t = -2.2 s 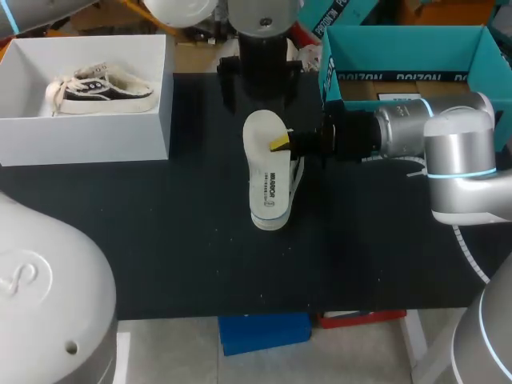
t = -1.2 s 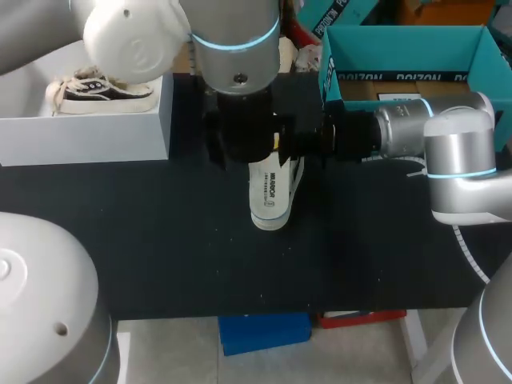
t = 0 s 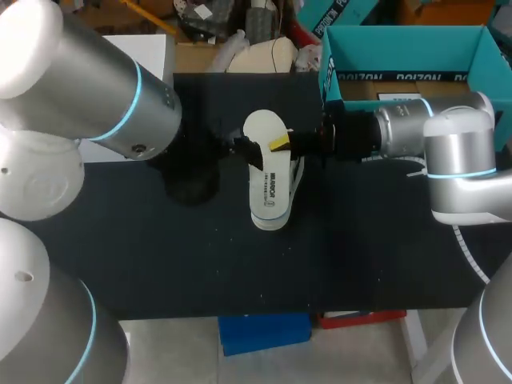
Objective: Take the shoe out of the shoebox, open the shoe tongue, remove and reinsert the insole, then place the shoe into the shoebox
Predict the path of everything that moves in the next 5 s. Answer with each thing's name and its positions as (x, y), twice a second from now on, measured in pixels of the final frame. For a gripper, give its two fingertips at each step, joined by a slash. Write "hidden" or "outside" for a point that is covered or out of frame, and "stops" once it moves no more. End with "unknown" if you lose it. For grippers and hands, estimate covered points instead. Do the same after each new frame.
white insole: (267, 165) (267, 165) (267, 165) (267, 165) (267, 165) (267, 165) (268, 165) (267, 176) (251, 205) (237, 208) (233, 227)
robot's left gripper: (261, 167)/(218, 187) (245, 170)/(210, 196) (234, 166)/(208, 194) (227, 168)/(211, 200) (230, 168)/(231, 196) (258, 163)/(259, 178) (275, 161)/(275, 167) (277, 168)/(277, 170) (261, 206)/(260, 208) (247, 208)/(245, 210) (244, 227)/(243, 230)
robot's right gripper: (268, 149)/(269, 150) (268, 149)/(269, 150) (268, 149)/(269, 150) (268, 149)/(269, 150) (268, 149)/(269, 150) (268, 149)/(268, 150) (268, 149)/(268, 150) (271, 140)/(274, 155) (278, 140)/(298, 162) (282, 145)/(308, 165) (287, 169)/(315, 182)

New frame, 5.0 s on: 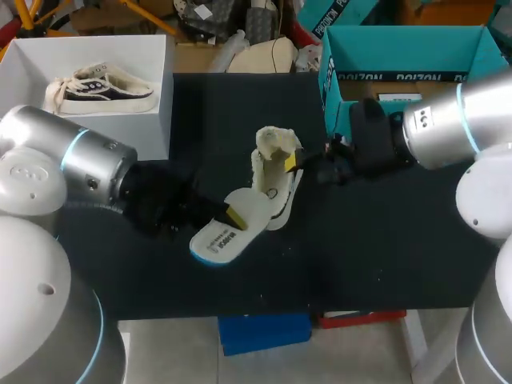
white insole: (233, 226) (231, 228) (238, 221) (251, 208) (264, 196) (270, 188) (269, 192) (270, 191) (274, 184) (276, 177) (276, 180)
robot's left gripper: (245, 226)/(243, 229) (237, 237)/(236, 240) (246, 233)/(244, 235) (263, 220)/(261, 222) (272, 199)/(270, 201) (281, 187)/(276, 192) (283, 186)/(258, 207) (262, 205)/(255, 210) (265, 199)/(263, 202) (272, 188)/(270, 190) (274, 196)/(271, 198)
robot's right gripper: (286, 167)/(314, 180) (299, 183)/(328, 194) stops

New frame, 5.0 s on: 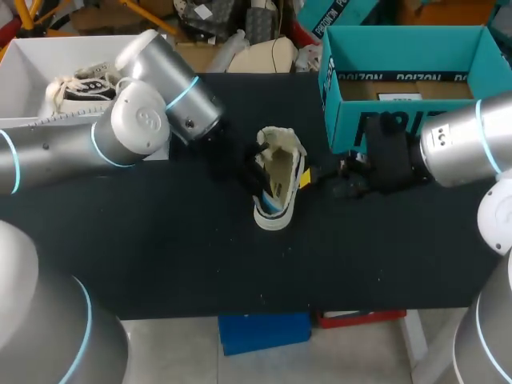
robot's left gripper: (274, 196)/(271, 198) (287, 198)/(272, 204) (283, 182)/(255, 192) (265, 198)/(262, 199) (264, 208)/(264, 208) (280, 199)/(280, 199) (256, 133)/(256, 133) (257, 109)/(257, 109) (284, 110)/(284, 110) (282, 139)/(282, 139) (280, 163)/(280, 163)

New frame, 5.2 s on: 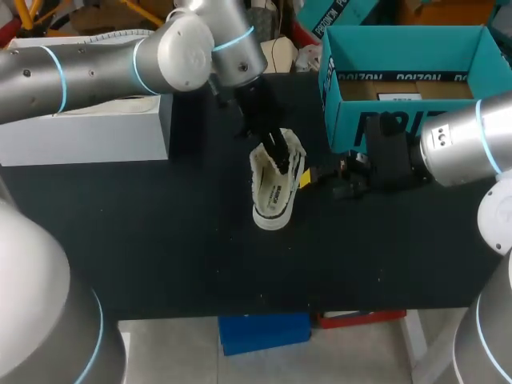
robot's left gripper: (286, 161)/(286, 161) (266, 136)/(266, 136) (271, 167)/(271, 167) (269, 150)/(269, 150) (247, 146)/(247, 146) (245, 137)/(223, 160) (216, 143)/(195, 178) (208, 140)/(197, 176) (191, 139)/(182, 175) (190, 135)/(181, 170) (190, 135)/(181, 170)
robot's right gripper: (301, 183)/(329, 195) (301, 183)/(329, 195) (301, 183)/(329, 195) (301, 183)/(329, 195) (301, 183)/(329, 195) (301, 183)/(329, 195) (301, 183)/(329, 195) (301, 183)/(329, 195) (301, 183)/(329, 195) (303, 181)/(334, 191) (286, 165)/(326, 173)

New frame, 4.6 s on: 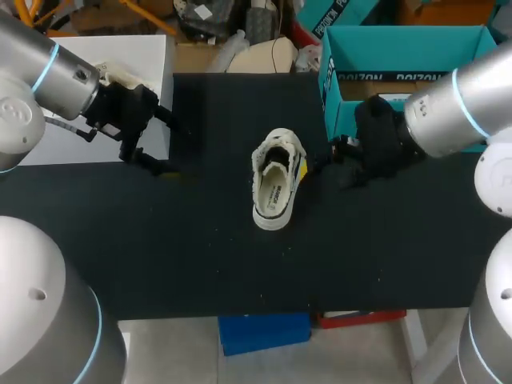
black and white canvas shoe: (277, 178) (277, 178) (277, 178) (277, 178) (277, 178) (277, 178) (277, 178) (276, 178) (275, 172) (279, 156) (284, 139)
white insole: (277, 182) (277, 182) (277, 182) (277, 182) (277, 182) (277, 182) (277, 182) (276, 183) (276, 176) (281, 159) (288, 142)
robot's right gripper: (302, 177)/(335, 187) (285, 165)/(326, 173) (278, 159)/(322, 160) (271, 165)/(314, 162) (276, 164)/(312, 162) (282, 165)/(304, 164) (284, 172)/(302, 171) (285, 180)/(301, 179) (291, 179)/(291, 179) (303, 131)/(303, 131) (304, 108)/(304, 108)

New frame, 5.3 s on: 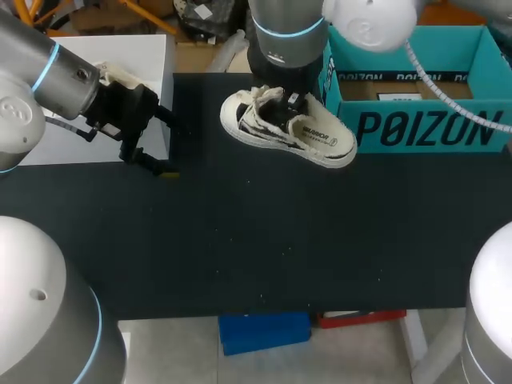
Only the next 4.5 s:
black and white canvas shoe: (288, 128) (332, 99) (352, 83) (362, 79) (418, 59) (438, 47) (450, 49) (447, 48) (435, 56) (428, 64)
white insole: (294, 130) (338, 102) (358, 87) (366, 84) hidden hidden hidden hidden hidden hidden
robot's right gripper: (302, 109)/(303, 109) (345, 75)/(345, 75) (362, 67)/(363, 67) (375, 65)/(376, 65) (429, 49)/(429, 49) (445, 36)/(445, 35) (460, 46)/(460, 46) (454, 39)/(454, 39) (441, 48)/(441, 47) (431, 63)/(431, 63)

